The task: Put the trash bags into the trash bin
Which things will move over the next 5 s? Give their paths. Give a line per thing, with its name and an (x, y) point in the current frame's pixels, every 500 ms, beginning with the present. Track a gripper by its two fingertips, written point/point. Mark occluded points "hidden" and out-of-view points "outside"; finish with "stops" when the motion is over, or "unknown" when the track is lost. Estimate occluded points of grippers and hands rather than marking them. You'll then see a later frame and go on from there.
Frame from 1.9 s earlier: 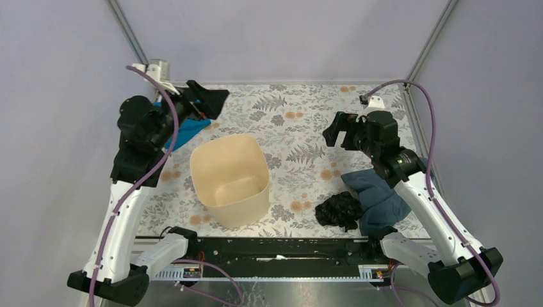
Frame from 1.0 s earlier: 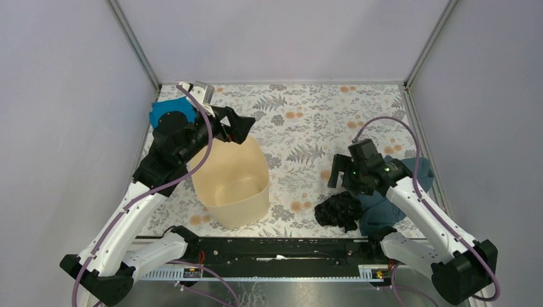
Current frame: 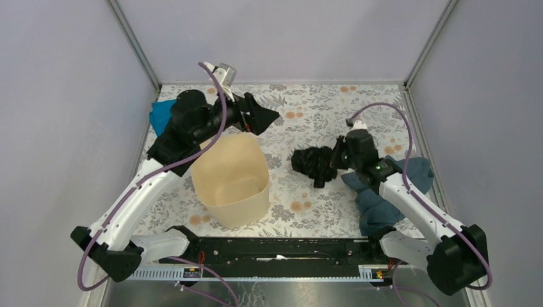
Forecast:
black trash bag: (314, 164) (308, 106) (302, 116) (268, 105) (278, 112) (287, 116) (293, 110) (298, 109) (303, 136) (320, 136) (325, 160)
robot's left gripper: (258, 104)/(279, 113) (275, 97)/(298, 102) (289, 108)/(289, 108) (268, 95)/(268, 95) (276, 99)/(276, 99) (283, 103)/(283, 103) (258, 84)/(258, 84) (277, 86)/(277, 86) (304, 103)/(304, 103) (309, 107)/(309, 107) (276, 115)/(298, 117)
robot's right gripper: (327, 157)/(327, 157) (317, 100)/(317, 100) (316, 111)/(316, 111) (323, 119)/(332, 121) (284, 131)/(298, 124) (290, 123)/(294, 123) (306, 120)/(307, 120) (320, 127)/(340, 128) (314, 151)/(332, 149) (325, 147)/(326, 147) (328, 152)/(328, 152)

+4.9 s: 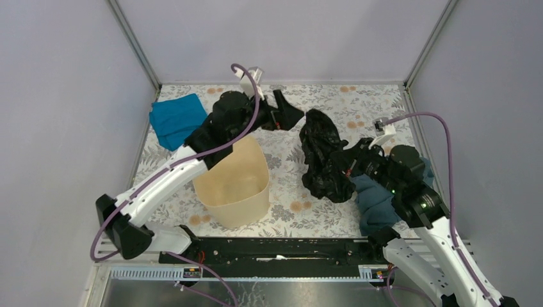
black trash bag: (325, 158) (322, 162) (314, 134) (318, 160) (326, 169) (328, 170) (328, 168) (336, 134) (319, 129) (302, 111) (296, 109)
beige plastic bin: (231, 180) (231, 180) (231, 180) (231, 180) (231, 180) (240, 171) (244, 167) stops
robot's left gripper: (282, 110)/(303, 111) (252, 115)/(270, 114) (242, 105)/(251, 98) (251, 112)/(269, 108) (300, 123)/(321, 128) (321, 142)/(342, 147) (330, 141)/(330, 141) (323, 105)/(323, 105) (307, 102)/(307, 102) (282, 86)/(282, 86) (276, 86)/(276, 86)
robot's right gripper: (330, 153)/(330, 153) (324, 140)/(324, 140) (301, 100)/(301, 100) (337, 157)/(337, 157) (358, 190)/(358, 190) (357, 186)/(357, 186) (355, 186)/(355, 186) (351, 179)/(355, 180) (338, 157)/(362, 160) (345, 125)/(362, 131) (337, 126)/(339, 132)

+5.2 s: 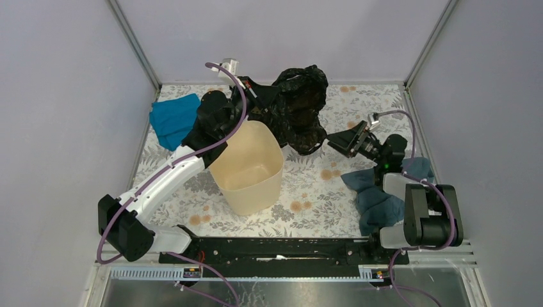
black trash bag: (294, 109) (296, 109) (297, 105) (295, 121) (300, 129) (312, 126) (323, 107) (329, 111) (323, 117) (316, 118) (321, 113)
robot's left gripper: (278, 86)/(278, 86) (279, 87)/(279, 87) (271, 94)/(271, 94) (258, 126)/(261, 128) (237, 111)/(260, 115) (252, 97)/(273, 100) (237, 85)/(251, 84) (273, 120)/(277, 122) (280, 117)/(281, 121) (276, 114)/(275, 116) (268, 121)/(268, 122)
robot's right gripper: (327, 136)/(328, 142) (313, 141)/(313, 145) (327, 126)/(327, 126) (326, 124)/(326, 124) (327, 118)/(327, 118) (340, 102)/(340, 102) (342, 74)/(342, 74) (344, 72)/(344, 72) (345, 75)/(345, 75) (342, 78)/(342, 78) (350, 69)/(350, 69)

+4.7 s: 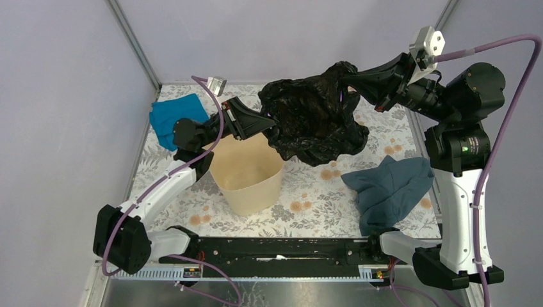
black trash bag: (312, 116) (325, 112) (336, 109) (340, 110) (336, 119) (333, 124) (329, 121) (320, 118) (315, 118) (314, 121) (312, 112)
robot's left gripper: (275, 118)/(274, 120) (269, 121)/(268, 124) (273, 121)/(272, 124) (280, 119)/(281, 119) (283, 104)/(281, 103) (293, 110)/(283, 114) (286, 119)/(280, 122) (276, 116)/(273, 118) (272, 114)/(267, 117) (272, 114)/(267, 116) (267, 110)/(267, 110)
robot's right gripper: (344, 76)/(344, 76) (354, 66)/(354, 66) (356, 64)/(356, 64) (355, 64)/(355, 64) (351, 69)/(351, 69) (352, 68)/(352, 68) (353, 69)/(353, 69) (352, 73)/(352, 73) (353, 75)/(353, 75) (352, 76)/(352, 76) (353, 79)/(353, 79)

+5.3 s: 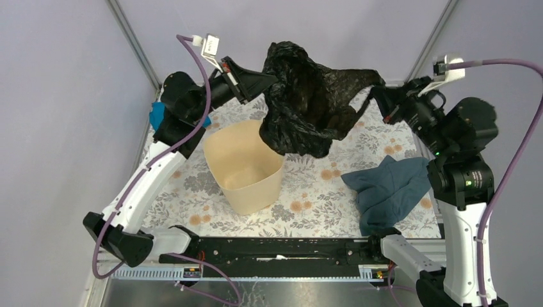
black trash bag: (309, 99) (335, 86) (348, 57) (345, 48) (335, 42) (323, 50) (312, 70) (306, 68) (315, 81) (319, 76) (340, 38)
robot's left gripper: (277, 77)/(277, 77) (308, 104)/(308, 104) (294, 47)/(294, 47) (290, 93)/(290, 93) (258, 18)/(258, 18) (278, 96)/(278, 96) (235, 18)/(235, 18) (272, 96)/(272, 96) (248, 41)/(248, 41) (268, 99)/(268, 99) (231, 34)/(231, 34)
robot's right gripper: (373, 87)/(373, 87) (372, 138)/(372, 138) (396, 42)/(396, 42) (341, 135)/(341, 135) (417, 16)/(417, 16) (341, 133)/(341, 133) (405, 35)/(405, 35) (346, 127)/(346, 127) (400, 68)/(400, 68) (352, 121)/(352, 121) (395, 70)/(395, 70)

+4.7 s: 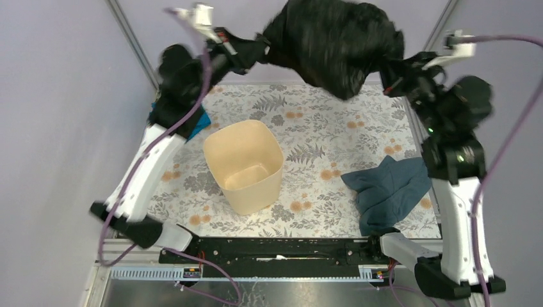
black trash bag: (334, 42) (337, 50) (306, 122) (305, 137) (310, 142) (317, 136) (314, 132) (312, 130) (309, 132) stops
robot's left gripper: (266, 42)/(266, 42) (248, 77)/(248, 77) (249, 53)/(249, 53) (270, 71)/(270, 71) (301, 53)/(301, 53) (324, 59)/(324, 59) (333, 60)/(333, 60) (331, 62)/(332, 62) (315, 61)/(325, 66) (318, 65)/(319, 65) (303, 68)/(318, 75)
robot's right gripper: (377, 60)/(377, 60) (357, 105)/(357, 105) (371, 77)/(371, 77) (368, 79)/(368, 79) (352, 48)/(352, 48) (338, 63)/(338, 63) (317, 74)/(321, 77) (312, 77)/(313, 78) (308, 81)/(308, 82) (303, 88)/(303, 88) (303, 88)/(303, 88)

